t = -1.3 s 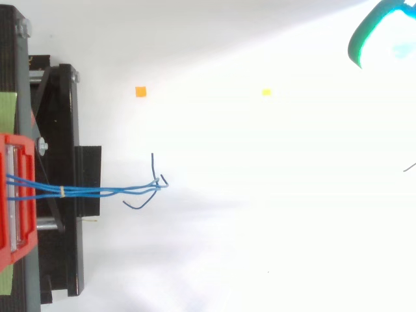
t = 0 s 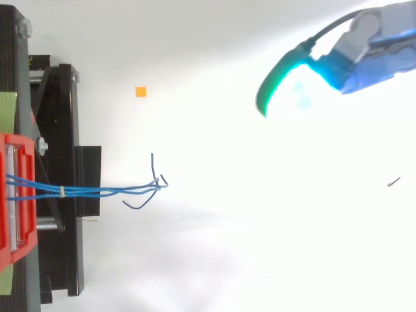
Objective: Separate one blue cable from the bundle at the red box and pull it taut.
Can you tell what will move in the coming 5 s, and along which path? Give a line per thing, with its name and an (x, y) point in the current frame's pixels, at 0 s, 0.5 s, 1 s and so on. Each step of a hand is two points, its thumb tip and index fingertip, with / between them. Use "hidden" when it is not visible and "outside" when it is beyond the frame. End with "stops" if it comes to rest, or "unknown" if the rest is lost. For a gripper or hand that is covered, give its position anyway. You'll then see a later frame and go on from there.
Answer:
robot hand: (356, 174)/(276, 125) (304, 186)/(226, 133) (251, 198)/(176, 141) (199, 211)/(125, 149) (164, 205)/(108, 156) (151, 212)/(99, 166) (142, 220)/(91, 183) (133, 228)/(84, 201) (124, 237)/(76, 220) (120, 230)/(75, 216) (120, 234)/(75, 222)

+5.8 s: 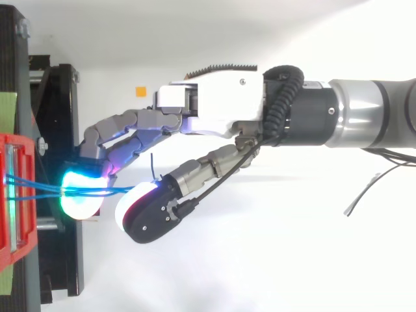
tied blue cable bundle: (91, 193) (91, 193) (91, 193) (91, 193) (91, 193) (92, 192) (94, 192) (96, 193) (97, 195) stops
robot hand: (120, 228)/(79, 217) (114, 222)/(85, 216) (111, 212)/(84, 207) (108, 214)/(80, 208) (104, 226)/(77, 219) (102, 227)/(74, 219) (98, 220)/(76, 220) (98, 219)/(80, 221) (101, 225)/(84, 223) (104, 230)/(88, 225) (101, 228)/(90, 225)

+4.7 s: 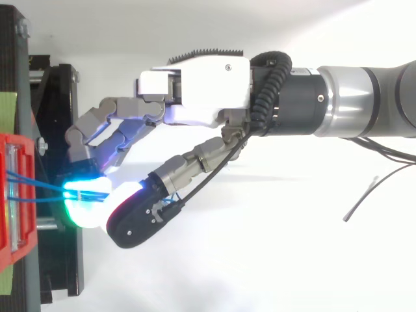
robot hand: (105, 233)/(90, 226) (98, 224)/(90, 224) (110, 236)/(92, 223) (113, 236)/(93, 222) (112, 236)/(95, 221) (115, 241)/(96, 220) (105, 222)/(101, 217) (114, 238)/(101, 217) (99, 219)/(101, 219) (92, 223)/(99, 222) (104, 236)/(98, 221)

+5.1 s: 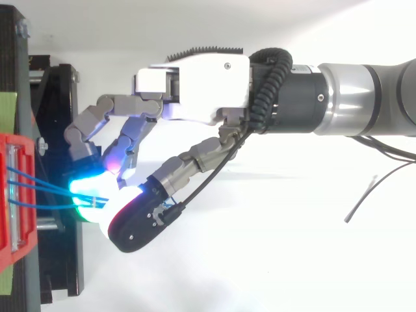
robot hand: (107, 239)/(98, 220) (102, 227)/(99, 222) (99, 222)/(99, 223) (98, 228)/(100, 223) (99, 233)/(101, 224) (101, 237)/(103, 224) (104, 241)/(104, 223) (110, 248)/(106, 222) (120, 258)/(111, 222) (121, 261)/(109, 224) (105, 241)/(102, 227)

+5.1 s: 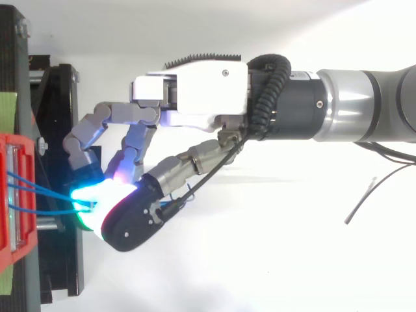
blue cable: (104, 201) (103, 205) (102, 207) (102, 206) (101, 203) (100, 201) (100, 201) (101, 203) (102, 203) (102, 202) (102, 210)
tied blue cable bundle: (102, 207) (101, 211) (99, 213) (99, 212) (98, 209) (97, 207) (97, 207) (98, 208) (99, 209) (99, 209) (99, 217)
robot hand: (101, 236)/(101, 228) (98, 242)/(101, 228) (104, 247)/(102, 228) (103, 246)/(100, 228) (101, 245)/(95, 227) (100, 245)/(89, 227) (99, 246)/(89, 228) (100, 248)/(93, 229) (95, 241)/(95, 230) (82, 222)/(95, 230) (96, 244)/(96, 230)

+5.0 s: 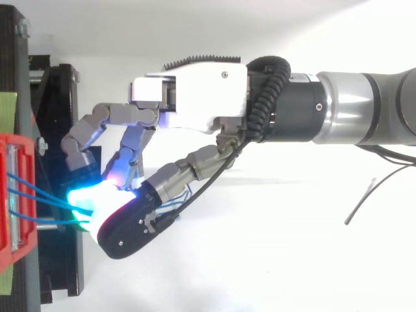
blue cable: (102, 210) (101, 214) (101, 214) (100, 215) (98, 203) (97, 187) (96, 185) stops
tied blue cable bundle: (99, 217) (99, 222) (98, 224) (97, 227) (95, 225) (93, 226) (91, 231) (90, 235) stops
robot hand: (96, 244)/(96, 230) (99, 251)/(97, 233) (101, 250)/(93, 232) (109, 259)/(91, 231) (93, 241)/(89, 231) (84, 226)/(87, 232) (107, 251)/(91, 232) (126, 271)/(94, 233) (127, 272)/(93, 234) (120, 268)/(91, 235) (95, 247)/(82, 230)

